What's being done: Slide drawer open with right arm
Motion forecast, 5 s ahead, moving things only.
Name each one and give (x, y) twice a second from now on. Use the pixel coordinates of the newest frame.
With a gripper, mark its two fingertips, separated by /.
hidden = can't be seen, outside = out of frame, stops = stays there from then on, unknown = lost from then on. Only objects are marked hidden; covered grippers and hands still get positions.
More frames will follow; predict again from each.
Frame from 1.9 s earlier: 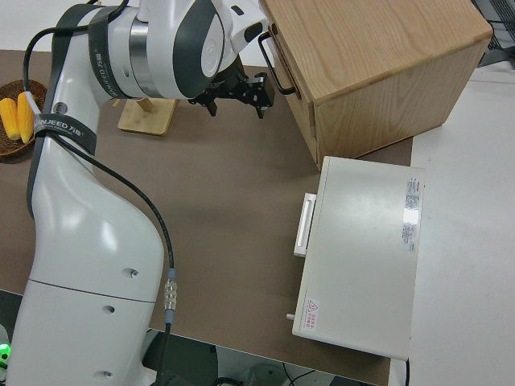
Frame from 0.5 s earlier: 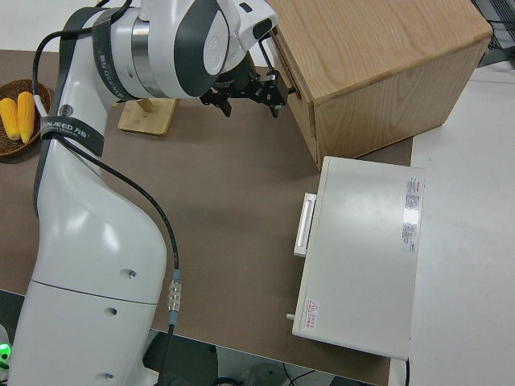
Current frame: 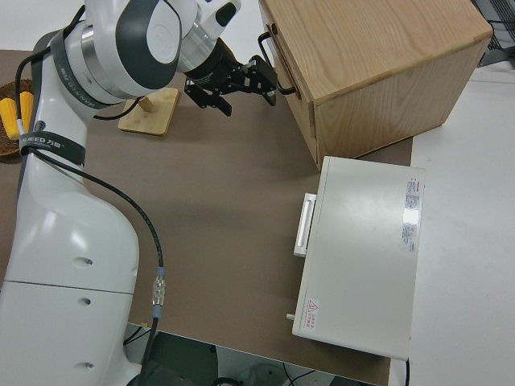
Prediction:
wooden drawer with black handle: (343, 46) (343, 46) (343, 46) (343, 46) (343, 46) (343, 46) (343, 46) (343, 46) (337, 48) (328, 51) (310, 58)
robot's right gripper: (275, 103)/(234, 112) (279, 84)/(245, 106) (262, 55)/(243, 89) (264, 50)/(255, 83) (259, 48)/(258, 79) (265, 43)/(268, 74) (273, 42)/(276, 71) (277, 51)/(278, 63) (275, 54)/(276, 60) (262, 60)/(263, 65) (240, 68)/(242, 73)

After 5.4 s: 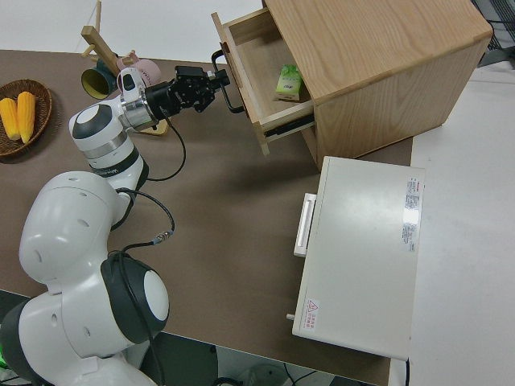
wooden drawer with black handle: (296, 64) (280, 70) (263, 76) (245, 83) (236, 87) stops
small green carton: (290, 83) (273, 89) (257, 96) (238, 103) (229, 107) stops
robot's right gripper: (224, 74)/(226, 79) (207, 81)/(210, 86) (191, 87)/(194, 92) (173, 95)/(176, 100) (162, 99)/(166, 104) (162, 100)/(166, 105) (148, 92)/(162, 112) (141, 96)/(157, 118) (132, 107)/(137, 126) (135, 108)/(131, 125) (147, 109)/(127, 117)

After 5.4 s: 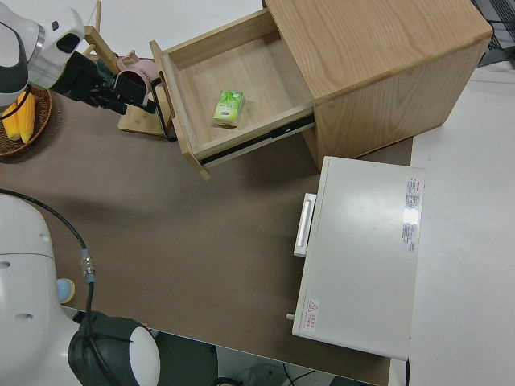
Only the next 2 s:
robot's right gripper: (162, 109)/(131, 107) (202, 103)/(161, 99) (239, 104)/(194, 102) (262, 113)/(217, 110) (263, 114)/(218, 111)

